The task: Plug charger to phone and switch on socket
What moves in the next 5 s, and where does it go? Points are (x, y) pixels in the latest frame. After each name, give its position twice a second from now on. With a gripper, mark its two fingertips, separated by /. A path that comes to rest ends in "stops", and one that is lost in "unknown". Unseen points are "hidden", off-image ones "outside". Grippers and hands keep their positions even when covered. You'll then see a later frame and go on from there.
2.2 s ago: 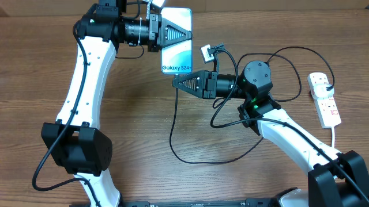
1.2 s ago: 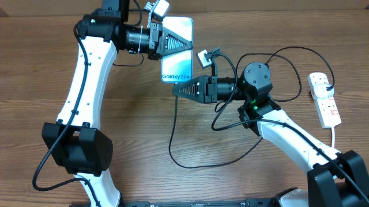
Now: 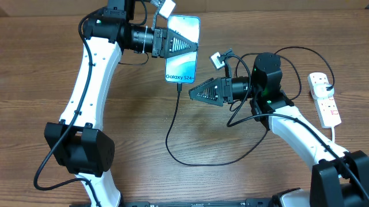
Galaxy smartphone with blue screen: (182, 49) (183, 48) (183, 49) (182, 48) (181, 48) (181, 48) (184, 52) (187, 58) (188, 61) (193, 62) (194, 63)
robot's left gripper: (195, 46)/(195, 46) (195, 46)/(195, 46) (195, 48)/(195, 48) (195, 45)/(195, 45) (193, 44)/(193, 44) (194, 46)/(194, 46) (194, 47)/(194, 47) (198, 57)/(198, 57) (199, 59)/(199, 59) (205, 60)/(205, 60) (201, 63)/(211, 57)
robot's right gripper: (192, 95)/(190, 92) (192, 98)/(190, 91) (190, 93)/(192, 92) (179, 94)/(179, 90) (178, 89)/(178, 89) (179, 89)/(179, 89) (179, 89)/(179, 89) (189, 75)/(193, 75) stops

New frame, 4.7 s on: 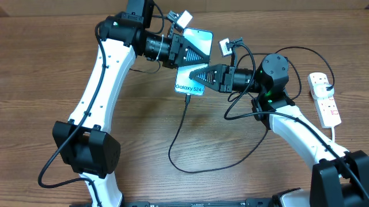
Galaxy smartphone with blue screen: (194, 62) (194, 64) (200, 77) (202, 86) (193, 95) (185, 97) (182, 95) (179, 95) (176, 97) (173, 99) (172, 100)
black charging cable: (251, 105) (251, 105) (253, 108) (254, 110) stops
robot's left gripper: (205, 60)/(207, 59) (196, 64)/(211, 57) (176, 64)/(199, 61) (137, 60)/(166, 62) (133, 59)/(162, 61) stops
robot's right gripper: (192, 74)/(192, 74) (192, 77)/(192, 77) (197, 86)/(197, 86) (201, 95)/(201, 95) (192, 104)/(193, 104) (185, 106)/(185, 106) (183, 104)/(183, 104) (181, 103)/(181, 103) (181, 106)/(184, 106) (180, 107)/(186, 106) (180, 107)/(187, 106)

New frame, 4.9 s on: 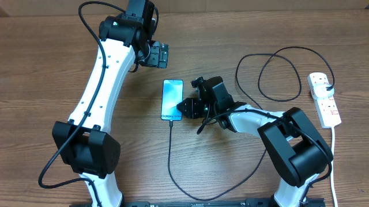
robot's right gripper: (179, 107)/(187, 106) (202, 99)/(202, 99) (245, 99)/(245, 99) (285, 110)/(285, 110) (333, 86)/(342, 96) (335, 81)/(355, 105) (336, 78)/(356, 101) (330, 88)/(350, 109) (322, 98)/(342, 120) (343, 107)/(358, 131) (349, 95)/(362, 121)

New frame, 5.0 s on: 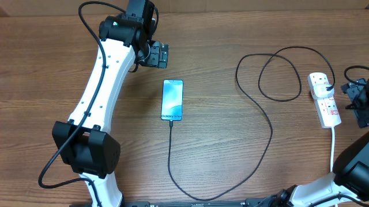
robot's right gripper: (349, 95)/(362, 121) (347, 97)/(361, 122) (339, 101)/(352, 125) (339, 104)/(353, 128) (340, 103)/(354, 127) (337, 106)/(352, 130) (340, 102)/(354, 126) (338, 99)/(352, 123) (335, 99)/(349, 122) stops

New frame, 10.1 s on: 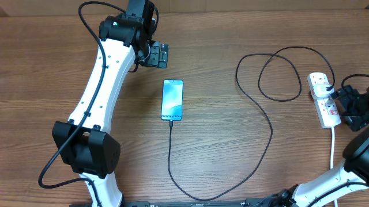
robot's left gripper: (132, 59)/(162, 61) (132, 59)/(162, 61) (132, 59)/(162, 61) (132, 59)/(162, 61) (132, 59)/(162, 61) (132, 59)/(162, 61) (132, 59)/(162, 61) (140, 60)/(169, 63) (156, 53)/(190, 63) (114, 55)/(157, 65) (70, 60)/(114, 58)
robot's right gripper: (331, 100)/(346, 123) (326, 102)/(342, 125) (333, 92)/(350, 116) (296, 83)/(318, 100) (287, 89)/(309, 105) stops

